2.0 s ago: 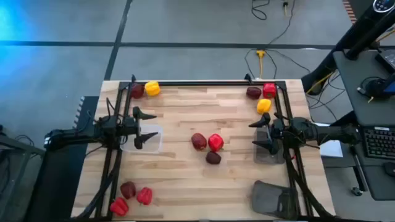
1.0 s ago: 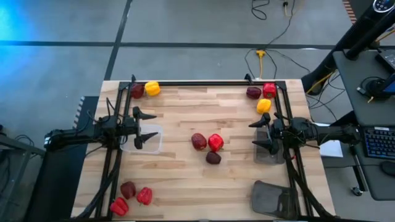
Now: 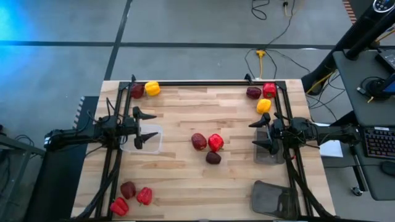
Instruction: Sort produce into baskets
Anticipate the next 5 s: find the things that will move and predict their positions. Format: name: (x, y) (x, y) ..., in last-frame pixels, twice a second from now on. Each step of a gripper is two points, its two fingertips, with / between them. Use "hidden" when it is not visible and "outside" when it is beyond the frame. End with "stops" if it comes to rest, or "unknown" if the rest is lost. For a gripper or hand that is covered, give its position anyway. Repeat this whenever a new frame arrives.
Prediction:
robot's left gripper: (157, 118)/(158, 133) (157, 118)/(158, 133) (157, 118)/(158, 133) (137, 100)/(137, 116) (172, 106)/(168, 119) (191, 119)/(187, 133) (183, 120)/(194, 127) (183, 132)/(196, 131) (191, 140)/(203, 136) (194, 139)/(207, 137) (192, 138)/(204, 139)

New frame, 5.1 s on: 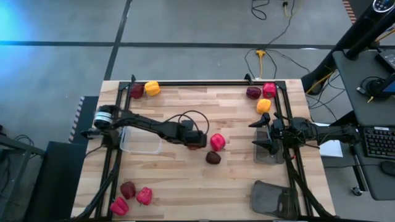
red apple: (194, 142) hidden hidden hidden (139, 137) stops
robot's left gripper: (187, 138)/(199, 140) (158, 127)/(169, 133) (135, 128)/(146, 134) (134, 132)/(146, 138) (134, 133)/(147, 139) (152, 114)/(161, 125) (168, 125)/(171, 139) (159, 125)/(161, 140) (156, 127)/(157, 141) (156, 128)/(157, 142) (154, 125)/(156, 139)
robot's right gripper: (251, 142)/(248, 127) (255, 138)/(250, 124) (262, 121)/(258, 109) (266, 108)/(260, 98) (233, 111)/(226, 104) (209, 131)/(218, 121) (215, 169)/(223, 155) (211, 169)/(217, 154) (209, 165)/(212, 149) (209, 169)/(212, 155) (203, 164)/(206, 155)

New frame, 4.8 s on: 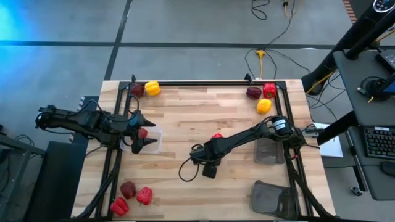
dark purple fruit: (214, 158) hidden hidden hidden (188, 142) (188, 142) (188, 142) (185, 140) (180, 137) hidden hidden
robot's left gripper: (156, 126)/(157, 140) (151, 122)/(152, 136) (148, 123)/(149, 135) (148, 118)/(152, 128) (163, 124)/(167, 139) (182, 129)/(183, 145) (189, 133)/(191, 148) (189, 137)/(190, 147) (165, 127)/(168, 136) (146, 130)/(153, 136) (146, 129)/(157, 136)
robot's right gripper: (209, 166)/(212, 155) (189, 154)/(192, 145) (180, 144)/(183, 135) (180, 146)/(185, 134) (193, 141)/(199, 127) (205, 137)/(215, 122) (211, 139)/(220, 124) (211, 141)/(220, 126) (210, 136)/(219, 121) (205, 136)/(211, 119) (204, 127)/(211, 111)

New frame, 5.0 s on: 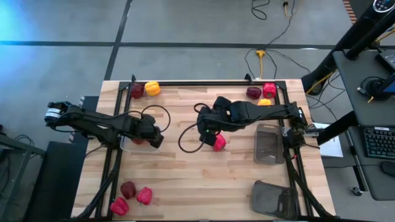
dark red apple: (254, 93) (254, 93) (254, 93) (254, 93) (252, 95) (244, 98) (197, 137) (197, 172) hidden (196, 187) (191, 187)
robot's left gripper: (146, 129)/(157, 136) (152, 119)/(160, 128) (158, 114)/(162, 127) (157, 101)/(164, 112) (165, 108)/(170, 117) (150, 122)/(154, 131) (155, 133)/(156, 142) (160, 140)/(160, 149) (164, 149)/(163, 160) (176, 156)/(173, 173) (188, 174)/(179, 190)
robot's right gripper: (204, 127)/(211, 111) (214, 110)/(225, 98) (230, 97)/(240, 86) (249, 95)/(257, 84) (251, 102)/(258, 91) (241, 105)/(247, 96) (196, 147)/(202, 138) (198, 179)/(202, 167) (204, 188)/(210, 174) (206, 184)/(214, 169) (212, 185)/(220, 170)

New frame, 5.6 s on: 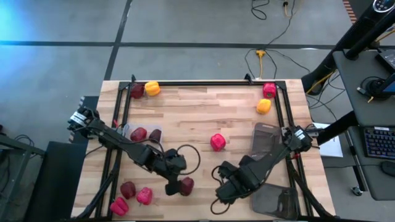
dark red apple: (186, 186) (188, 186) (190, 186) (190, 186) (189, 183) (166, 160) (147, 138) (151, 142) stops
robot's left gripper: (182, 169)/(185, 184) (184, 172)/(193, 183) (188, 178)/(199, 190) (186, 180)/(197, 192) (182, 179)/(191, 190) (158, 157)/(166, 166) (137, 138)/(146, 145) (145, 138)/(155, 146) (149, 146)/(157, 159) (126, 176)/(133, 191) (124, 185)/(131, 201)
robot's right gripper: (230, 188)/(240, 172) (231, 188)/(238, 170) (232, 190)/(239, 172) (233, 192)/(241, 174) (239, 200)/(249, 184) (235, 216)/(248, 203) outside/(238, 211) (218, 217)/(229, 202) (213, 215)/(223, 198) (216, 218)/(225, 200) (213, 214)/(224, 197)

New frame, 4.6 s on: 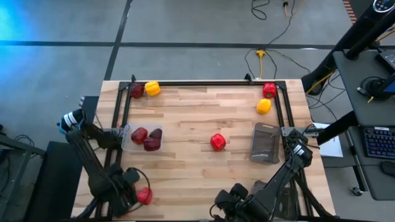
yellow bell pepper: (152, 89) (152, 89) (152, 89) (152, 89) (152, 89) (152, 89) (152, 89) (152, 89) (153, 89) (154, 88) (162, 88)
robot's left gripper: (124, 179)/(131, 194) (124, 184)/(131, 199) (127, 180)/(131, 193) (137, 132)/(146, 142) (135, 125)/(146, 134) (137, 124)/(149, 135) (144, 120)/(156, 131) (135, 97)/(148, 106) (135, 86)/(148, 92) (131, 82)/(144, 88) (130, 87)/(142, 94)
robot's right gripper: (215, 216)/(224, 199) (213, 214)/(224, 197) (213, 214)/(224, 198) (209, 212)/(220, 198) (205, 217)/(216, 204) (209, 221)/(220, 207) (209, 221)/(220, 206) (207, 212)/(216, 194) (205, 150)/(209, 131) (218, 119)/(222, 101) (227, 121)/(232, 104)

